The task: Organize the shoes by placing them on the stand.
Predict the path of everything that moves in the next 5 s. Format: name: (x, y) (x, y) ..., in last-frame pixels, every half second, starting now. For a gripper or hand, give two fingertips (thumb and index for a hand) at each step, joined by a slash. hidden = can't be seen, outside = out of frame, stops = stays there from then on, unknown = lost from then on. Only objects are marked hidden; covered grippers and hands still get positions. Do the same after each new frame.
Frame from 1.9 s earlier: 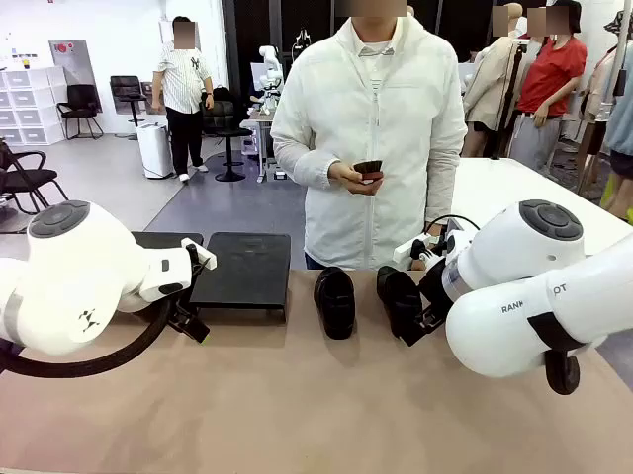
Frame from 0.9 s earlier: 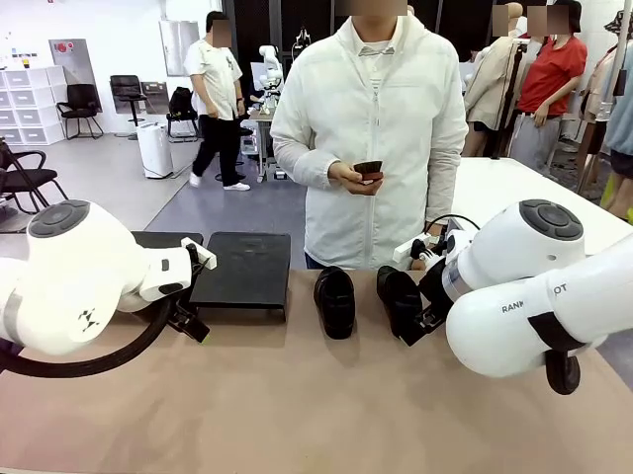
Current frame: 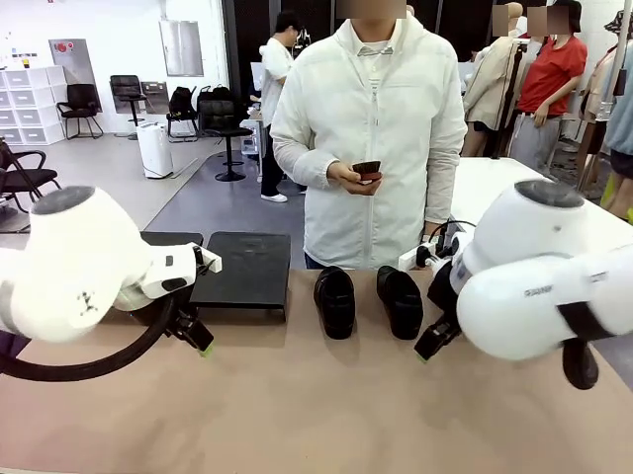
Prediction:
black leather shoe: hidden (470, 303) (470, 303) (470, 303) (470, 303) (465, 289) (405, 224) (377, 216) (366, 210) (371, 209) (373, 210)
red-handled shoe brush: (367, 171) (366, 171) (366, 172) (367, 173) (363, 178) (361, 182) (346, 184) (338, 179) (346, 178) (352, 182) (346, 183)
hand on the left: (360, 178)/(381, 181) (358, 178)/(380, 181) (358, 178)/(379, 181) (360, 179)/(380, 182) (356, 184)/(377, 188) (352, 188)/(374, 192) (336, 191)/(359, 193) (327, 182)/(349, 188) (340, 178)/(357, 173) (349, 180)/(368, 173) (343, 182)/(363, 178)
hand on the right: (413, 267)/(417, 276) (411, 267)/(417, 276) (401, 265)/(409, 272) (439, 245)/(449, 264) (485, 285)/(508, 309) (478, 279)/(494, 286) (419, 208)/(430, 244) (390, 200)/(400, 233) (379, 194)/(389, 227) (384, 193)/(394, 225) (386, 193)/(397, 226)
robot's left gripper: (205, 351)/(173, 331) (166, 302)/(127, 292) (45, 281)/outside (59, 289)/(15, 278) stops
robot's right gripper: (451, 334)/(419, 357) (548, 316)/(509, 341) outside/(625, 316) outside/(612, 319) outside/(612, 319) outside/(609, 319) (525, 284)/(469, 284) outside/(605, 281) outside/(571, 267) (423, 280)/(371, 272) (531, 259)/(473, 243)

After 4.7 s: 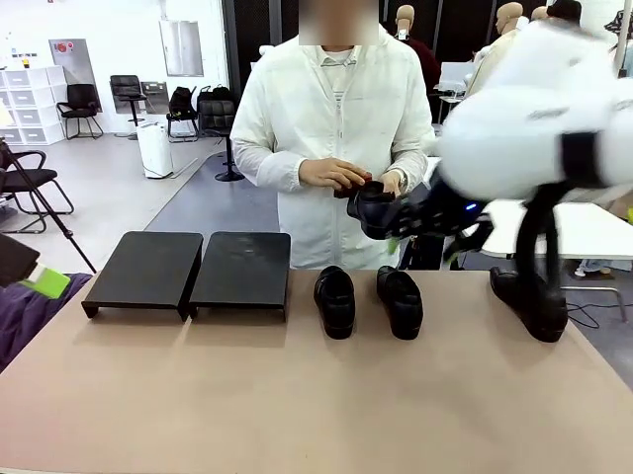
black leather shoe: (373, 209) (373, 210) (374, 210) (389, 215) (433, 246) (464, 288) (466, 296) (468, 304) stops
red-handled shoe brush: (353, 185) (341, 182) (329, 179) (328, 179) (338, 183) (347, 186) (349, 185) (352, 184) (350, 180) (338, 179) (331, 178)
hand on the left: (351, 182)/(371, 176) (337, 182)/(357, 180) (323, 183)/(344, 185) (321, 183)/(342, 188) (333, 186)/(352, 191) (343, 187)/(360, 193) (346, 186)/(362, 192) (349, 185)/(364, 192) (347, 182)/(362, 188) (336, 180)/(351, 187) (329, 180)/(341, 188)
hand on the right: (386, 193)/(397, 225) (386, 193)/(397, 226) (387, 193)/(397, 227) (403, 197)/(415, 231) (448, 231)/(462, 257) (471, 267)/(483, 278) (446, 250)/(457, 263) (420, 233)/(431, 247) outside outside (398, 265)/(404, 274)
robot's right gripper: (435, 266)/(384, 255) (609, 280)/(546, 266) (611, 295)/(550, 286) (493, 273)/(442, 275) outside/(630, 281) outside outside (505, 284)/(444, 274) (418, 301)/(371, 305) (410, 298)/(363, 301) (364, 278)/(324, 273)

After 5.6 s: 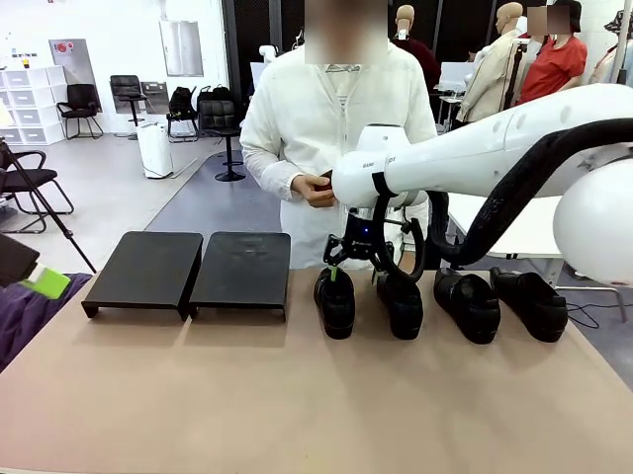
black leather shoe: (335, 302) (335, 302) (335, 302) (339, 304) (373, 326) (433, 366) (386, 387) (311, 411) (288, 410) (283, 406) (283, 406)
red-handled shoe brush: (329, 180) (335, 180) hidden hidden hidden (365, 178) (361, 179) stops
hand on the left: (329, 182)/(341, 190) (334, 182)/(346, 191) (341, 183)/(354, 192) (350, 183)/(365, 190) (359, 181)/(374, 188) (364, 178)/(378, 187) (356, 179)/(372, 188) stops
hand on the right: (400, 265)/(405, 275) (399, 265)/(405, 274) (403, 262)/(410, 272) (436, 248)/(446, 257) (467, 236)/(479, 244) outside (556, 281)/(574, 302) (550, 282)/(568, 300) (546, 283)/(565, 298) (543, 283)/(564, 296) outside
robot's right gripper: (372, 284)/(334, 279) (375, 297)/(339, 292) (365, 298)/(345, 296) (352, 298)/(350, 298) (389, 306)/(387, 306) (460, 356)/(458, 356) (430, 372)/(428, 372) (326, 421)/(324, 421) (304, 406)/(302, 406) (309, 403)/(287, 399) (348, 389)/(297, 381)

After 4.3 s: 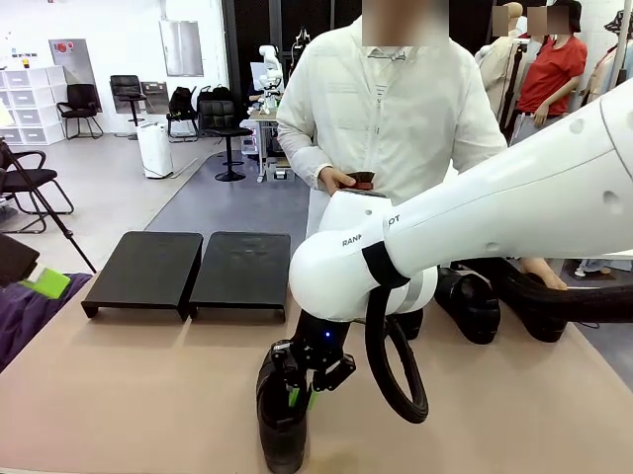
black leather shoe: (531, 303) hidden hidden (407, 209) (389, 205) (380, 203) (381, 202) (386, 200) (393, 200) (401, 197) (404, 195)
red-handled shoe brush: (360, 182) (358, 181) (356, 180) (348, 179) (334, 178) (330, 177) (331, 177) (340, 174) (355, 166) (386, 153) (385, 163)
hand on the left: (355, 182)/(371, 191) (353, 181)/(369, 190) (352, 181)/(368, 190) (345, 180)/(360, 188) (331, 180)/(347, 187) (325, 179)/(343, 186) (327, 179)/(344, 186) (336, 175)/(353, 183) (349, 165)/(367, 175) (377, 155)/(391, 148) (385, 158)/(402, 155)
hand on the right: (543, 283)/(564, 296) outside outside (420, 190)/(433, 217) (405, 189)/(411, 222) (398, 189)/(400, 224) (398, 187)/(400, 223) (403, 185)/(405, 220) (412, 187)/(413, 219) (419, 183)/(420, 214) (423, 180)/(425, 211)
robot's left gripper: (59, 289)/(15, 278) (59, 289)/(15, 278) (59, 289)/(15, 278) (59, 289)/(15, 278) (59, 289)/(15, 278) (59, 289)/(15, 278) (59, 289)/(15, 278) (59, 289)/(15, 278) (59, 289)/(14, 278) (246, 342)/(185, 336) (344, 335)/(285, 334)
robot's right gripper: (305, 407)/(294, 404) (320, 393)/(282, 386) (420, 392)/(361, 388) (441, 401)/(382, 400) (510, 371)/(454, 353) outside (619, 234)/(629, 167) outside stops

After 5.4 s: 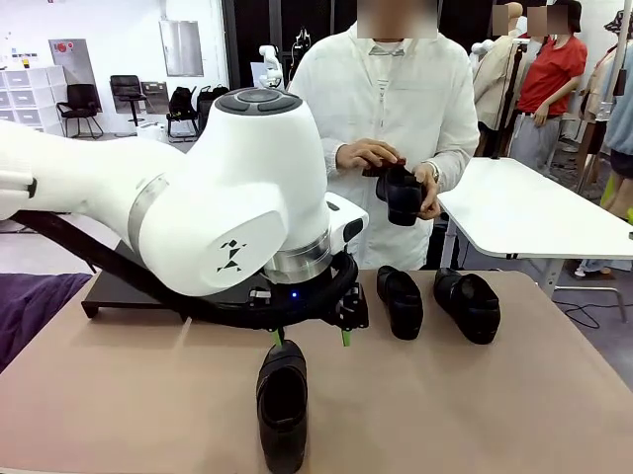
black leather shoe: (283, 406) (283, 406) (283, 406) (283, 406) (283, 406) (283, 406) (283, 403) (243, 365) (222, 357) (186, 316) (163, 305)
robot's left gripper: (345, 341)/(285, 339) (327, 350)/(276, 353) (340, 404)/(287, 404) (333, 405)/(281, 406) (321, 409)/(289, 409) (306, 412)/(301, 412) (305, 406)/(303, 406) (271, 360)/(268, 359) (244, 351)/(241, 350) (227, 323)/(225, 323) (210, 310)/(207, 310)

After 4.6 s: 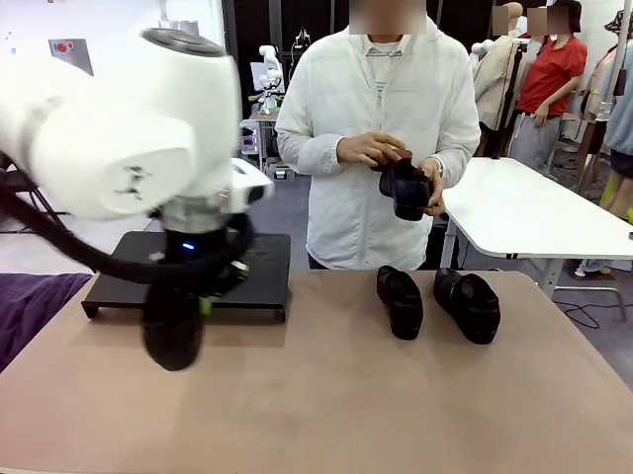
black leather shoe: (178, 306) (159, 305) (140, 303) (121, 301) (81, 300) (45, 299) (56, 293) (92, 258) (102, 256) (105, 257) (112, 263)
robot's left gripper: (213, 312)/(210, 312) (210, 310)/(207, 310) (199, 307)/(196, 306) (170, 306)/(167, 305) (55, 300)/(53, 300) (54, 305)/(52, 305) (52, 306)/(51, 306) (107, 255)/(105, 255) (118, 256)/(116, 256) (118, 258)/(116, 258) (124, 257)/(115, 257)

